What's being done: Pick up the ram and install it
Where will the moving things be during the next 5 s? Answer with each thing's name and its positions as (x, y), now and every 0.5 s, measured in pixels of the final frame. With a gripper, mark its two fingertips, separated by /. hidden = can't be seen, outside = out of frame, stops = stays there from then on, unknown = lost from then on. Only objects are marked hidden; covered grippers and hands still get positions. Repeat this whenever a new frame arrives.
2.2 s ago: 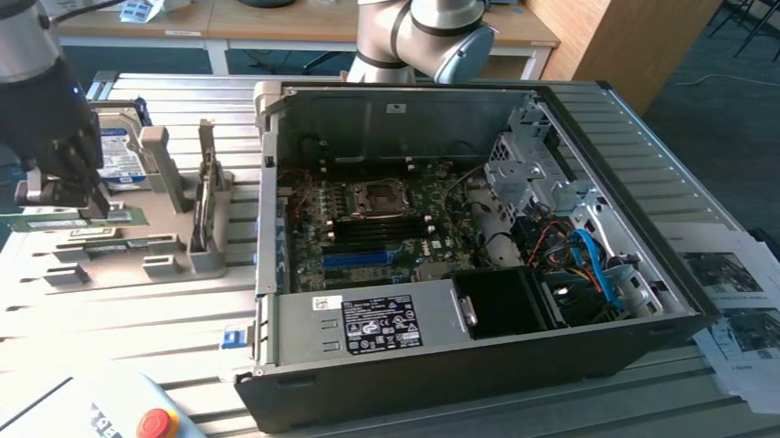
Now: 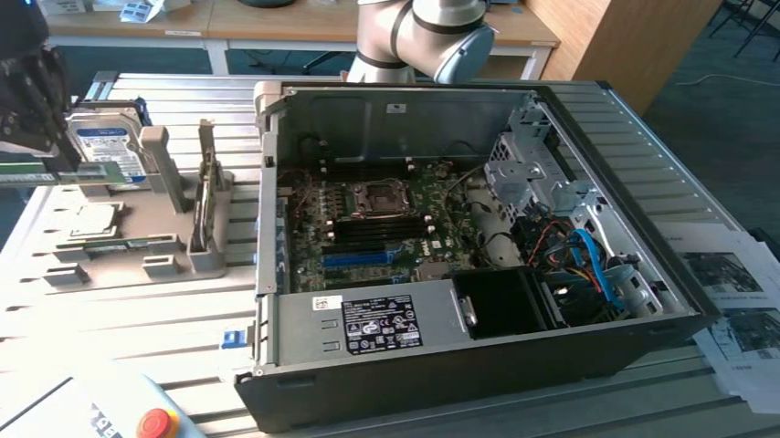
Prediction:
green RAM stick: (41, 174) (34, 164) (27, 154) (23, 147) (22, 146) (21, 145) (18, 142) (26, 141) (38, 141) (50, 141) (61, 141)
gripper: (87, 169)/(86, 170) (81, 158)/(80, 159) (75, 148)/(75, 149) (73, 143)/(72, 144) (73, 143)/(72, 144) (71, 138)/(70, 139) (70, 138)/(70, 139) (74, 138)/(73, 139) (84, 138)/(83, 139) (95, 139)/(94, 140) (107, 140)/(106, 141)

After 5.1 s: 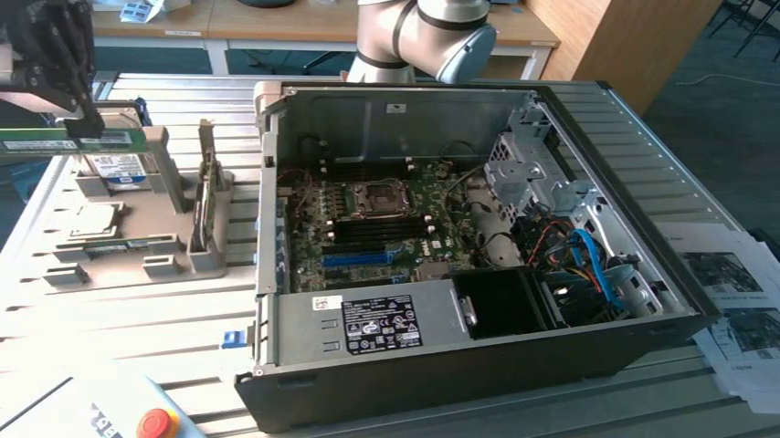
green RAM stick: (63, 141) (78, 141) (93, 141) (108, 141) (123, 141) (141, 141) (160, 141) (178, 142) (196, 142) (215, 142) (234, 142)
gripper: (109, 140)/(108, 141) (121, 140)/(120, 141) (132, 140)/(132, 141) (146, 141)/(146, 142) (162, 142)/(161, 143) (177, 143)/(177, 144) (193, 143)/(193, 144) (210, 144)/(209, 145) (226, 145)/(226, 146) (243, 146)/(243, 147) (260, 147)/(260, 148)

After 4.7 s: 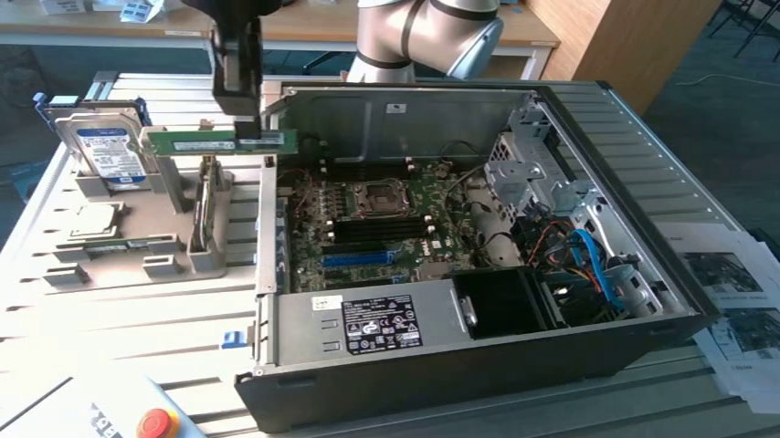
green RAM stick: (223, 142) (241, 142) (260, 143) (279, 143) (297, 144) (313, 144) (330, 144) (344, 144) (359, 144) (372, 144) (381, 144)
gripper: (250, 147)/(250, 148) (267, 147)/(266, 148) (284, 148)/(284, 149) (304, 149)/(303, 150) (320, 150)/(320, 151) (337, 151)/(336, 152) (352, 151)/(352, 152) (366, 152)/(366, 153) (382, 152)/(382, 153) (398, 153)/(398, 154) (404, 153)/(404, 154)

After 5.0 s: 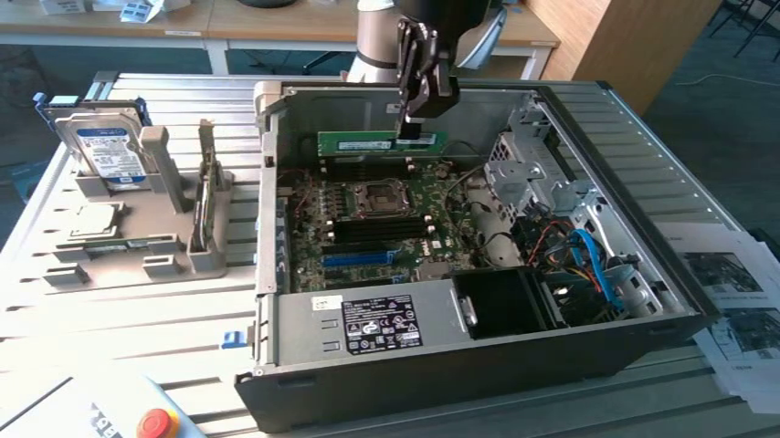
green RAM stick: (381, 144) (381, 146) (381, 148) (381, 151) (381, 154) (380, 157) stops
gripper: (404, 153)/(404, 154) (404, 154)/(404, 155) (404, 160)/(404, 161) (403, 167)/(403, 168) stops

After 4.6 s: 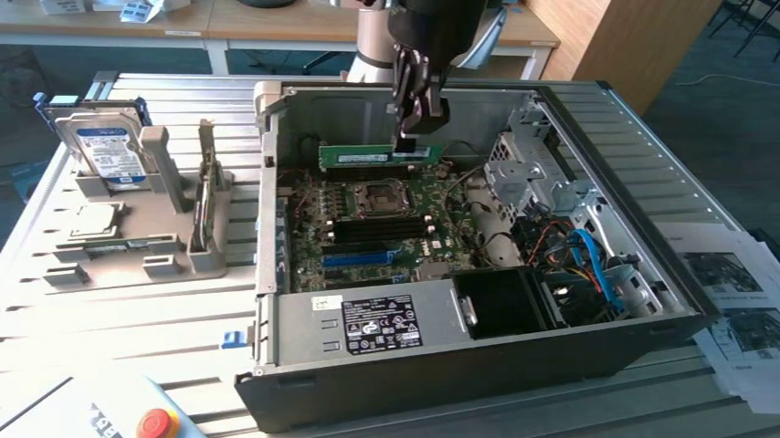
green RAM stick: (380, 157) (380, 162) (379, 167) (379, 172) (378, 177) (377, 182) (377, 188) (376, 193) (376, 199) (375, 203) (384, 204)
gripper: (403, 169)/(403, 170) (402, 173)/(402, 174) (402, 180)/(402, 181) (401, 186)/(401, 187) (400, 193)/(400, 194) (400, 199)/(400, 200) (399, 205)/(399, 206) (399, 211)/(399, 212) (398, 217)/(398, 218) (397, 222)/(398, 224) (415, 225)/(415, 226)

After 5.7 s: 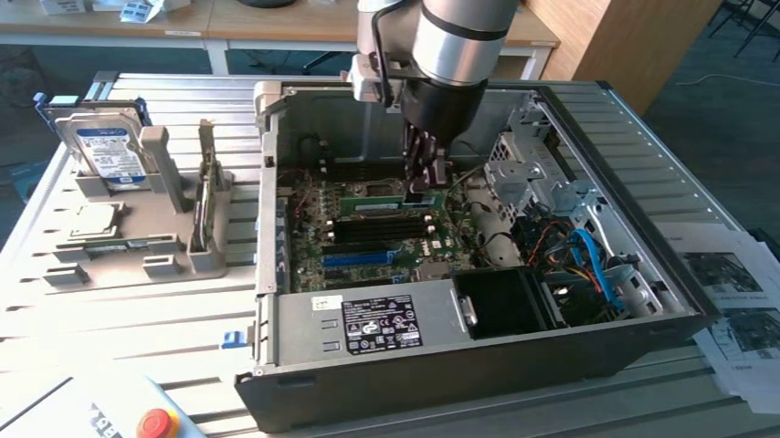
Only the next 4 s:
gripper: (416, 224)/(416, 225) (416, 223)/(417, 224) (418, 223)/(418, 224) (420, 223)/(420, 224) (420, 222)/(420, 223) (420, 221)/(420, 222) (420, 217)/(420, 218) (420, 212)/(420, 213) (420, 208)/(420, 209)

